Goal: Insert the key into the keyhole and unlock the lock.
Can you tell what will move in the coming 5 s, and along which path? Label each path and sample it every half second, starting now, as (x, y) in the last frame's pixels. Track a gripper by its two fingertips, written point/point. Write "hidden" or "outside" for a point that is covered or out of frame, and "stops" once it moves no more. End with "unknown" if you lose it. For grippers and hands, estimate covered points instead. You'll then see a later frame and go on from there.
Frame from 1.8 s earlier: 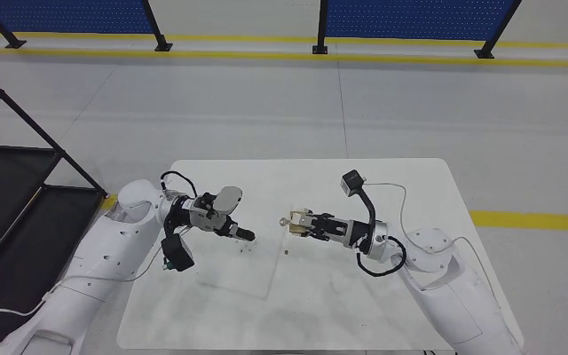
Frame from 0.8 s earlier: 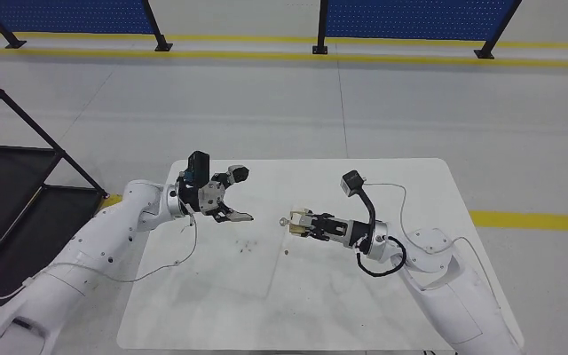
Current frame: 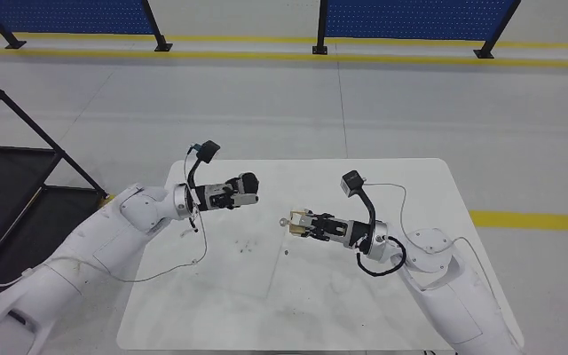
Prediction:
robot's left gripper: (257, 182)/(254, 199) (258, 210)/(253, 202) (274, 222)/(254, 219) (281, 223)/(264, 224) (283, 223)/(277, 223) (284, 222)/(280, 222) stops

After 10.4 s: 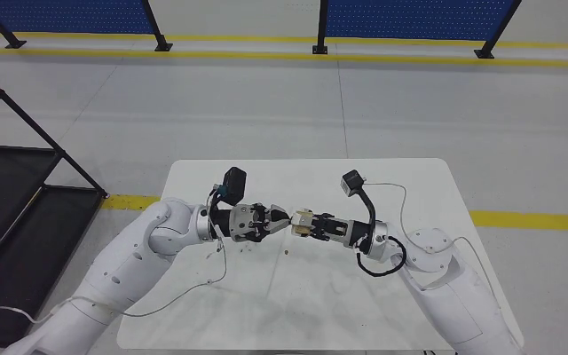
robot's left gripper: (292, 222)/(292, 222) (291, 225)/(291, 226) (289, 226)/(289, 227) (289, 226)/(289, 227) (290, 224)/(290, 225) (289, 222)/(289, 223) (287, 221)/(287, 221) (286, 219)/(286, 220) (285, 220)/(286, 220) (279, 207)/(281, 235) (268, 194)/(262, 229)

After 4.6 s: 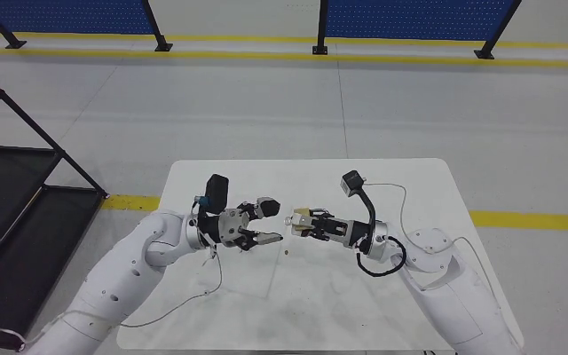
robot's left gripper: (278, 203)/(280, 242) (272, 200)/(262, 225) (274, 210)/(255, 210) (281, 220)/(266, 210) (286, 214)/(282, 210) (290, 218)/(288, 215) (292, 219)/(290, 216) stops

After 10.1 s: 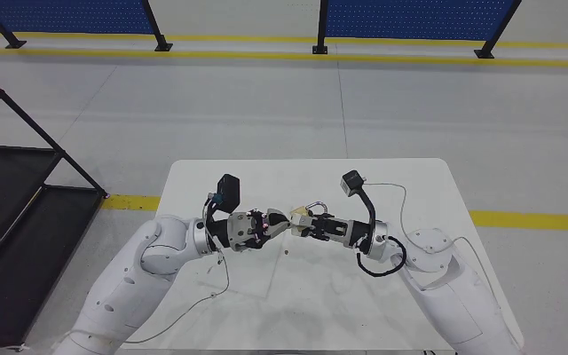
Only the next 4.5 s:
brass padlock: (307, 215) (307, 215) (307, 215) (307, 215) (302, 232) (301, 250) (297, 251) (293, 252) stops
silver key: (290, 224) (290, 224) (290, 224) (290, 224) (291, 241) (298, 263) stops
robot's left gripper: (291, 224)/(291, 225) (288, 222)/(288, 223) (265, 193)/(270, 222) (212, 174)/(214, 213) stops
robot's right gripper: (291, 219)/(291, 219) (291, 219)/(291, 219) (291, 219)/(291, 219) (291, 219)/(291, 219) (291, 237)/(292, 237) (295, 256)/(296, 256) (285, 257)/(306, 258) (276, 239)/(318, 242) (283, 211)/(326, 212) (283, 211)/(326, 213)

